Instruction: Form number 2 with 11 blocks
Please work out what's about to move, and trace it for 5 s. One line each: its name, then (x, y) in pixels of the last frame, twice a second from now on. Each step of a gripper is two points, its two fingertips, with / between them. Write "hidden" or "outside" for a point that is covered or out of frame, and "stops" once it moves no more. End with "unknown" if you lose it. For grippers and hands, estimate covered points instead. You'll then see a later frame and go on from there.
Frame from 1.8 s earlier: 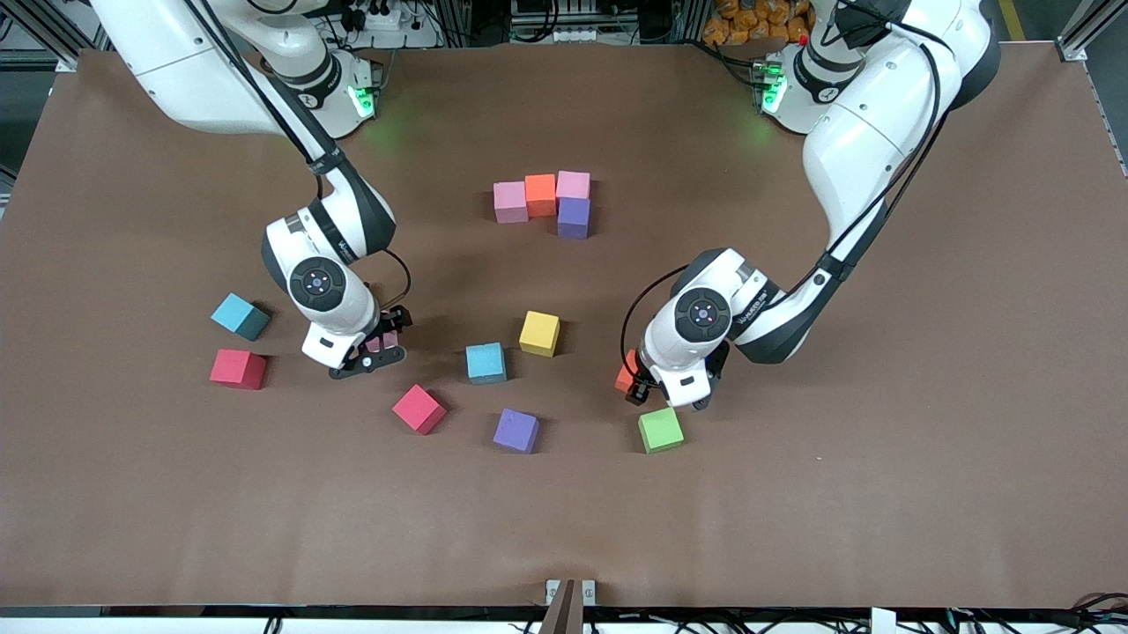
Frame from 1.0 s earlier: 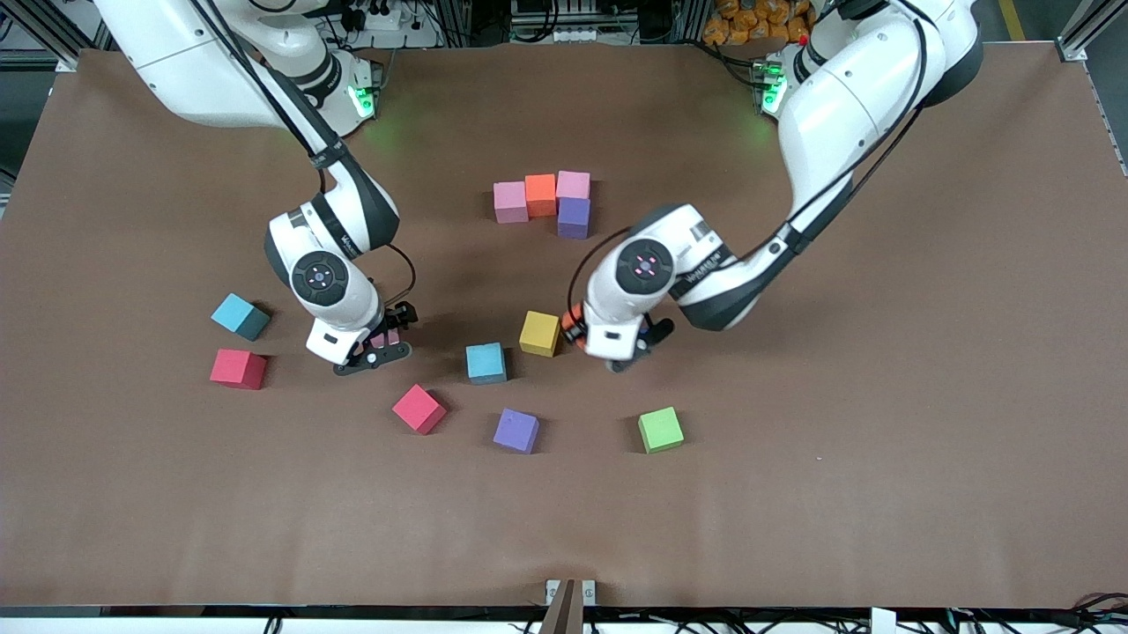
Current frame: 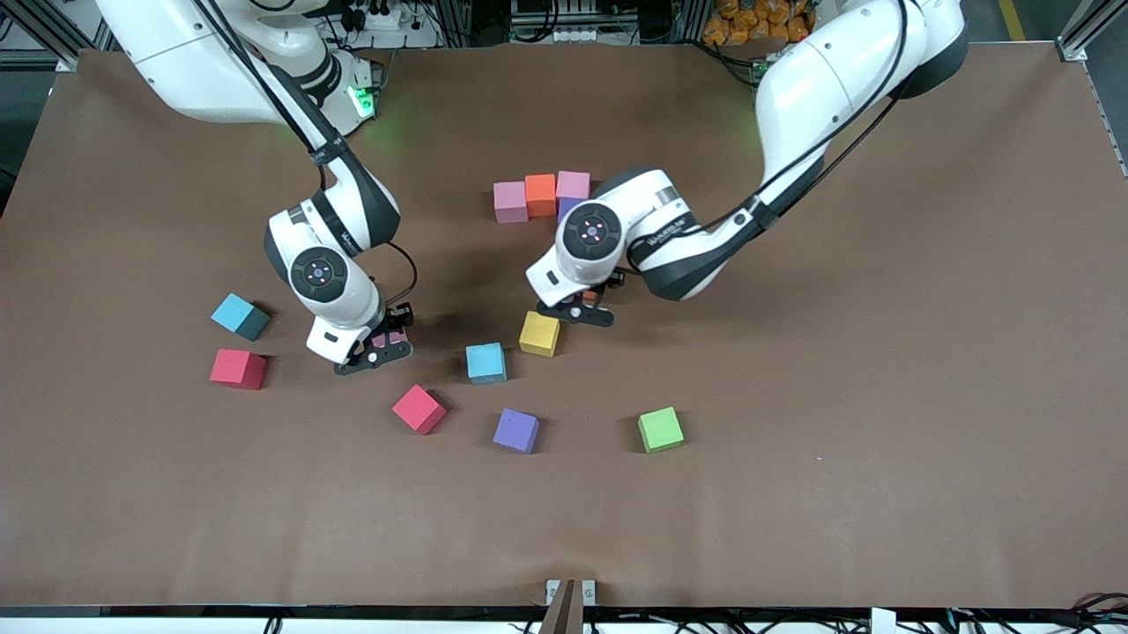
orange block: (590, 289) (581, 276) (575, 263) (575, 262) (575, 259) (574, 254) (573, 249) stops
pink block: (388, 335) (394, 336) (402, 335) (419, 331) (420, 329) (426, 325) (433, 321) (439, 317) (442, 313) (444, 309) (448, 304)
robot's left gripper: (564, 276)/(593, 281) (556, 266)/(585, 269) (550, 257)/(579, 257) (554, 259)/(582, 259) (552, 261)/(580, 262) (556, 252)/(583, 253) (556, 251)/(584, 251) (556, 247)/(583, 248) (556, 247)/(583, 248) (555, 247)/(583, 247) (552, 244)/(592, 243)
robot's right gripper: (370, 339)/(398, 330) (380, 340)/(406, 334) (385, 331)/(410, 338) (405, 320)/(425, 335) (405, 317)/(422, 336) (409, 314)/(421, 337) (418, 310)/(426, 335) (433, 304)/(438, 330) (434, 302)/(440, 327) (437, 296)/(443, 322) (444, 293)/(448, 318)

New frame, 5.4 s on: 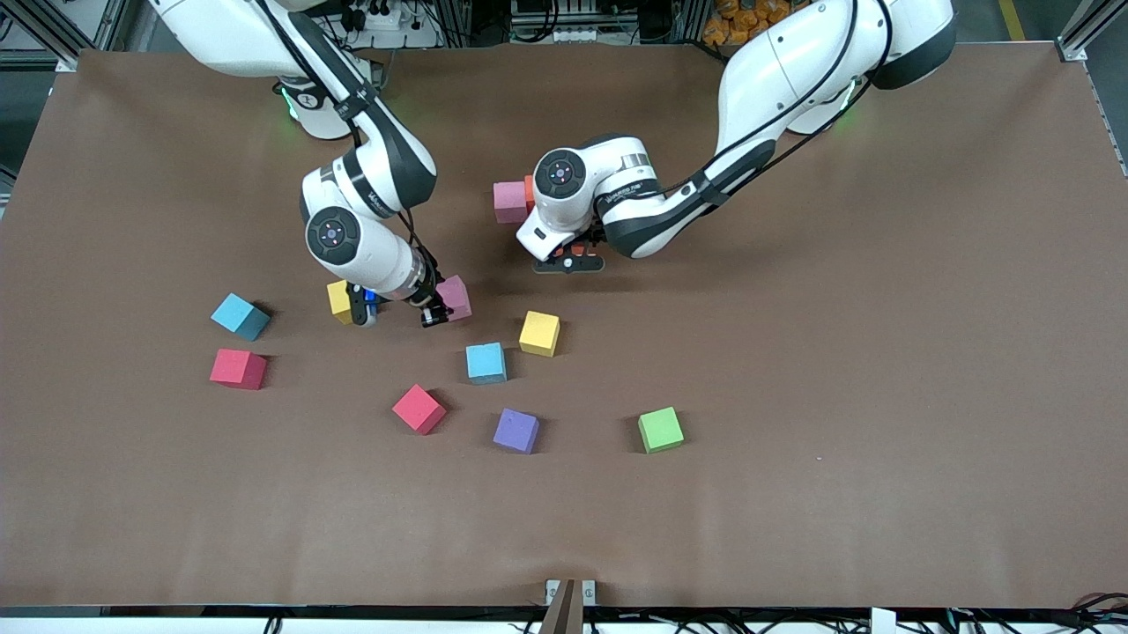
pink block: (451, 299) (477, 279) (502, 259) (515, 244) (532, 240) stops
robot's left gripper: (547, 243)/(590, 242) (543, 247)/(589, 246) (585, 275)/(635, 280) (651, 342)/(699, 366) (673, 396)/(709, 437) (647, 408)/(674, 451) (647, 417)/(675, 459) (650, 418)/(677, 460) (651, 422)/(679, 464) (658, 425)/(689, 467) (665, 428)/(699, 468)
robot's right gripper: (443, 286)/(448, 311) (468, 271)/(474, 295) (497, 244)/(501, 269) (510, 233)/(513, 257) (527, 227)/(529, 251) stops

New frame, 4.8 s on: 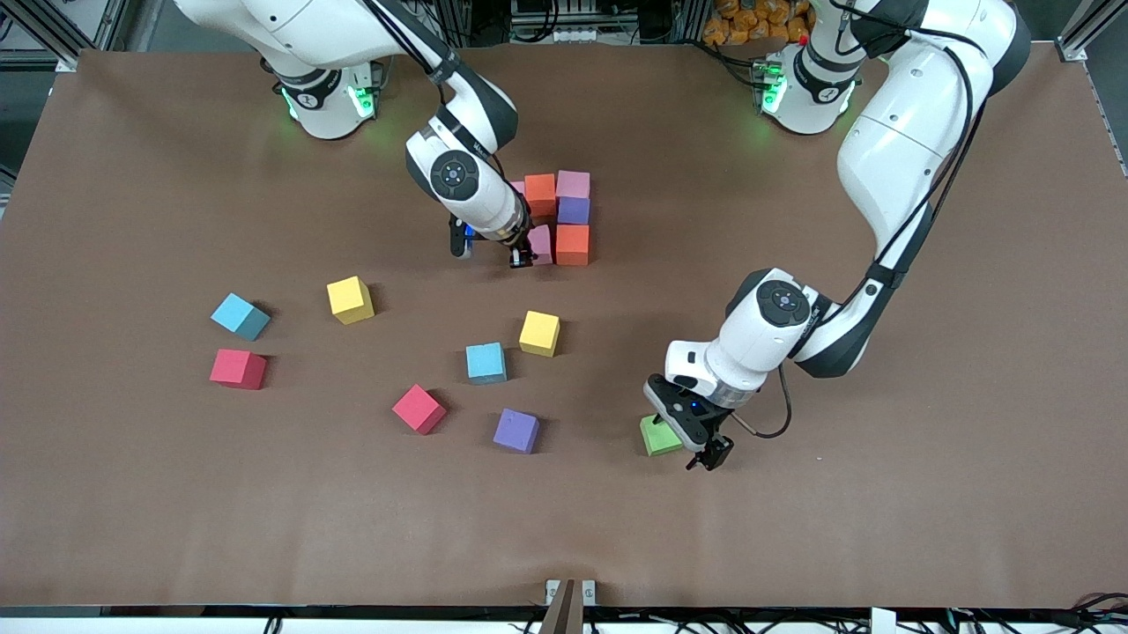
robot's right gripper: (532, 232)/(532, 256) (530, 229)/(532, 261) (528, 225)/(530, 267) (528, 228)/(531, 270) (528, 230)/(531, 272) (532, 213)/(538, 256) (510, 229)/(518, 271) (463, 292)/(470, 339) (465, 332)/(472, 378) (463, 341)/(471, 387) (477, 336)/(487, 381)

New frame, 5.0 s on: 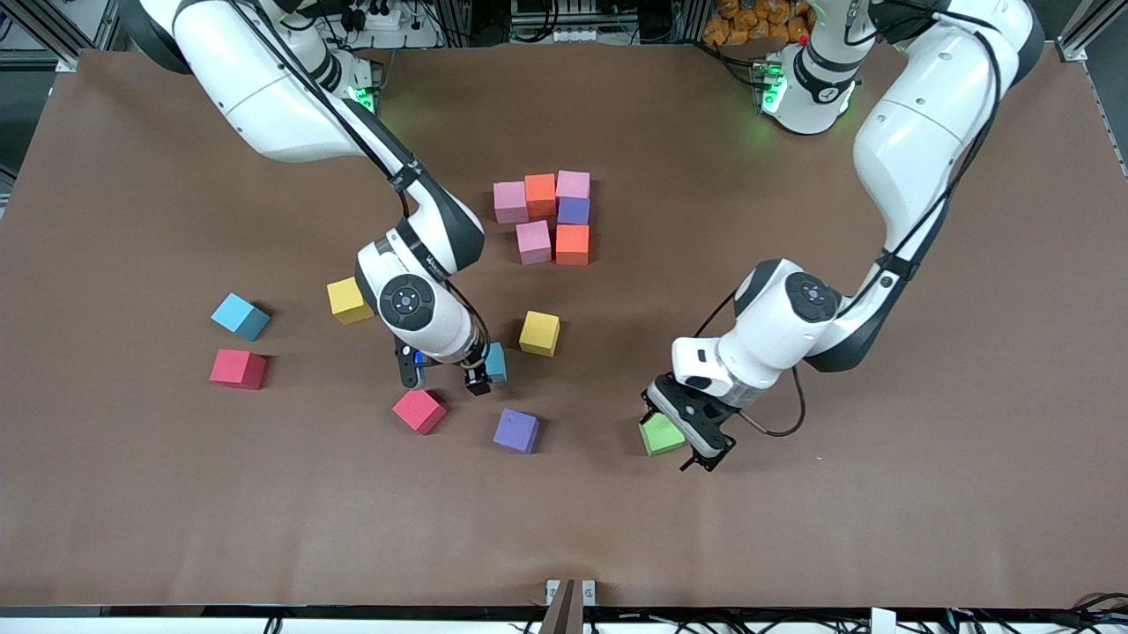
light blue block: (485, 363) (487, 353) (480, 312) (481, 264) (488, 250) (490, 251) (498, 249) (506, 247) stops
robot's right gripper: (477, 336)/(486, 381) (488, 349)/(495, 376) (477, 304)/(485, 329) (477, 246)/(485, 268) (484, 240)/(489, 262) (487, 239)/(491, 262) (498, 237)/(501, 259) (506, 236)/(510, 258) (508, 236)/(512, 258) (506, 225)/(512, 264) (507, 226)/(513, 265)

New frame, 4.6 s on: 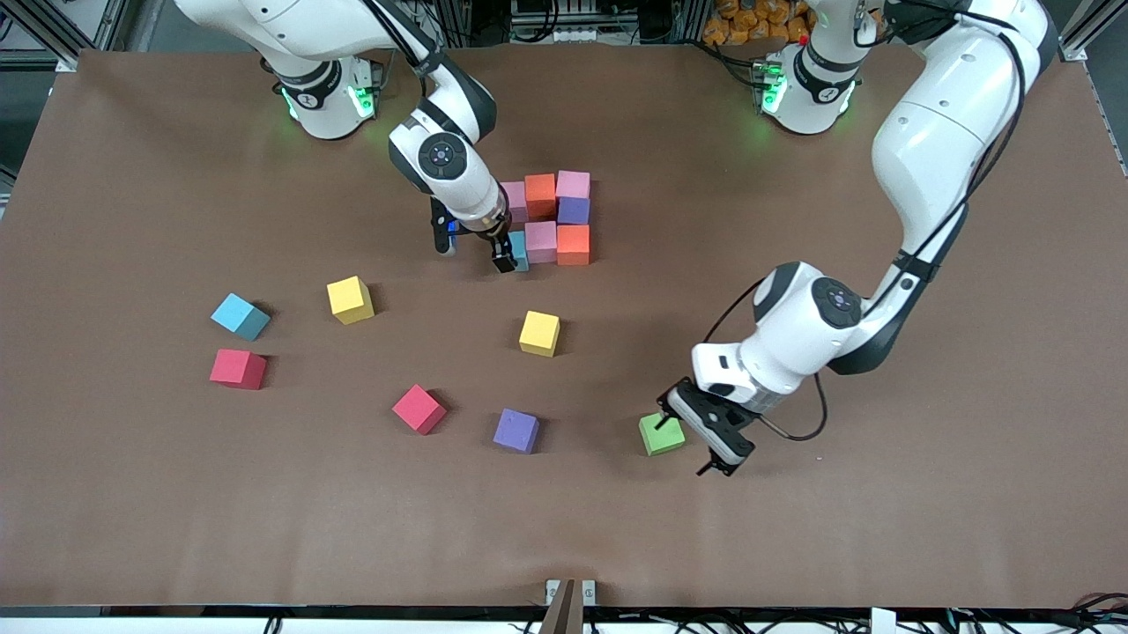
red block: (420, 409) (420, 409) (420, 409) (420, 409) (420, 409) (420, 409) (420, 409) (420, 409) (421, 410) (425, 410) (461, 382)
robot's left gripper: (660, 430)/(699, 472) (661, 431)/(698, 472) (649, 428)/(683, 468) (648, 421)/(679, 462) (648, 420)/(679, 462) (649, 417)/(679, 460) (654, 410)/(677, 455) (665, 413)/(689, 458) (655, 406)/(677, 450) (652, 409)/(670, 446) (653, 416)/(667, 444)
robot's right gripper: (506, 225)/(512, 264) (507, 226)/(513, 265) (505, 226)/(513, 266) (487, 248)/(502, 288) (425, 318)/(450, 355) (395, 378)/(423, 414) (393, 391)/(423, 425) (396, 399)/(427, 433) (400, 398)/(433, 429) (410, 403)/(432, 422) (456, 373)/(483, 384)

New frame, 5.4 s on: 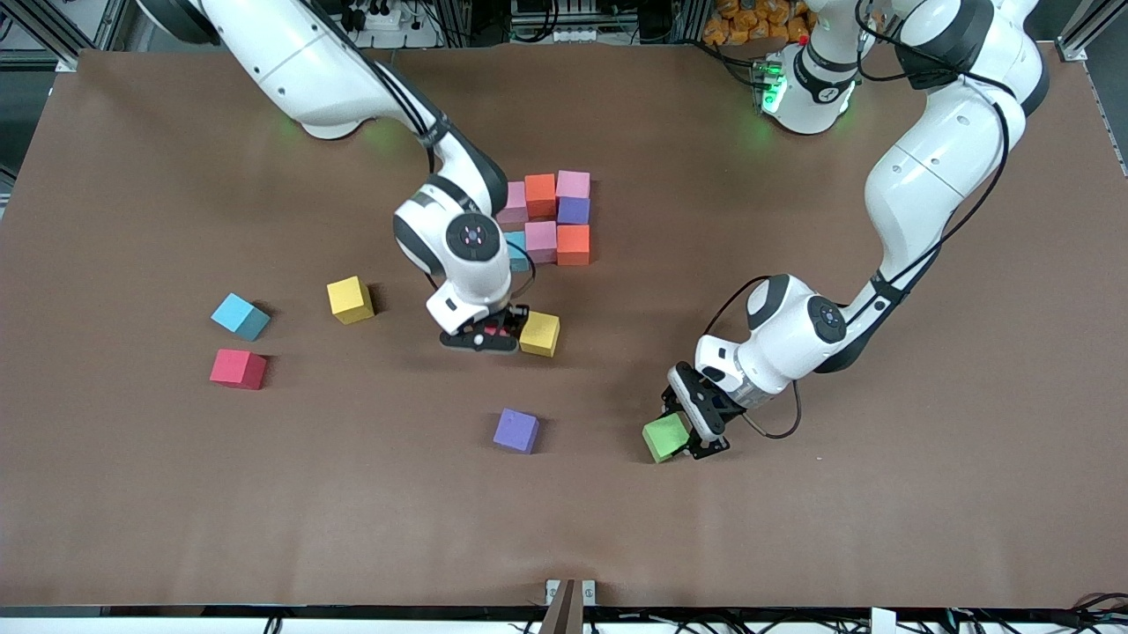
red block: (495, 328) (502, 302) (505, 292) (508, 284) (509, 281) (509, 279) (509, 278) (509, 278) hidden hidden hidden
green block: (666, 437) (666, 437) (666, 437) (666, 437) (666, 437) (666, 437) (666, 436) (670, 438) (686, 449) (699, 459) (705, 463)
robot's left gripper: (658, 425)/(674, 454) (659, 426)/(674, 454) (659, 425)/(674, 454) (659, 425)/(674, 453) (658, 425)/(674, 453) (658, 425)/(674, 453) (658, 424)/(674, 452) (659, 424)/(674, 452) (675, 436)/(692, 465) (690, 447)/(711, 476) (714, 451)/(741, 480)
robot's right gripper: (478, 327)/(506, 329) (487, 302)/(515, 301) (488, 290)/(515, 289) (493, 283)/(520, 282) (494, 280)/(521, 279) (495, 278)/(521, 276) (483, 273)/(525, 271) (483, 281)/(527, 280) (489, 304)/(536, 305) (503, 331)/(550, 336) (514, 333)/(559, 340)

